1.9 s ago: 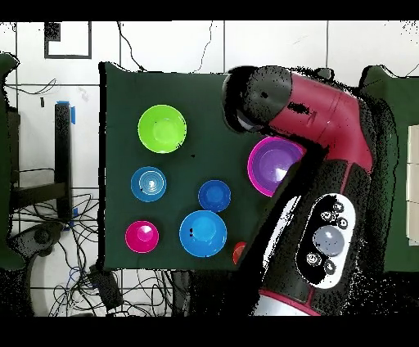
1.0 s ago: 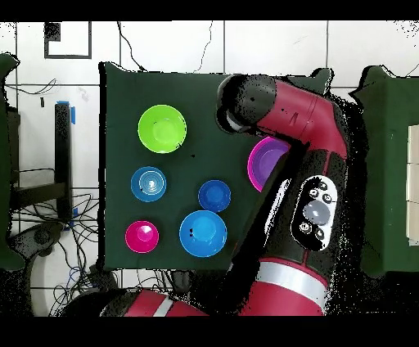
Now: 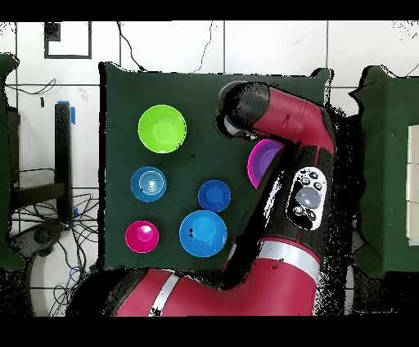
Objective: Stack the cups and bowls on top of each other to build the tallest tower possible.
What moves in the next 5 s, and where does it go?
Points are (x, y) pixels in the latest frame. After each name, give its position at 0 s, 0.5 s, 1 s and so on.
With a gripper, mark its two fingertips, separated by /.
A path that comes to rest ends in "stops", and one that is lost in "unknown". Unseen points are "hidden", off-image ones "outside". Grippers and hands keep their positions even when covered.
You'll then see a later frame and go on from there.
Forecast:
robot gripper: (235, 136)/(242, 119) (232, 135)/(239, 118) (228, 134)/(234, 117) (219, 132)/(226, 115) (215, 129)/(222, 112) (215, 127)/(222, 110) (216, 126)/(223, 109) (216, 126)/(223, 109) (215, 124)/(222, 107) (214, 123)/(220, 106) (201, 119)/(209, 102)

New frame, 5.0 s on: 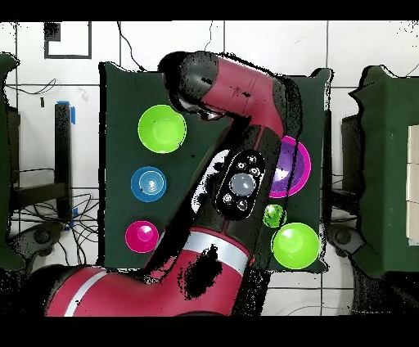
robot gripper: (200, 119)/(208, 102) (187, 118)/(194, 101) (185, 121)/(193, 105) (183, 121)/(191, 105) (182, 120)/(190, 104) (181, 117)/(189, 101) (179, 111)/(187, 95) (180, 107)/(187, 91) (173, 106)/(179, 90) (162, 109)/(167, 93) (156, 112)/(160, 97)

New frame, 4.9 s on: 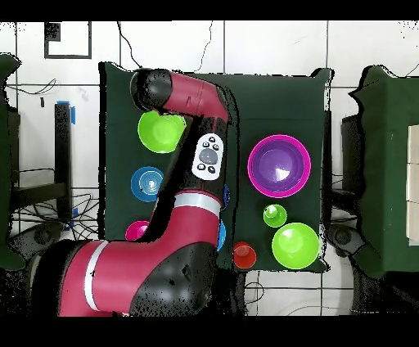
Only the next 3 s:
lime green bowl: (162, 129) (163, 127) (163, 126) (178, 123) (190, 122) (196, 124) (207, 123)
robot gripper: (155, 112)/(159, 96) (160, 111)/(163, 98) (163, 109)/(165, 101) (175, 106)/(177, 99) (184, 104)/(186, 98) (189, 104)/(191, 98) (198, 103)/(200, 97)

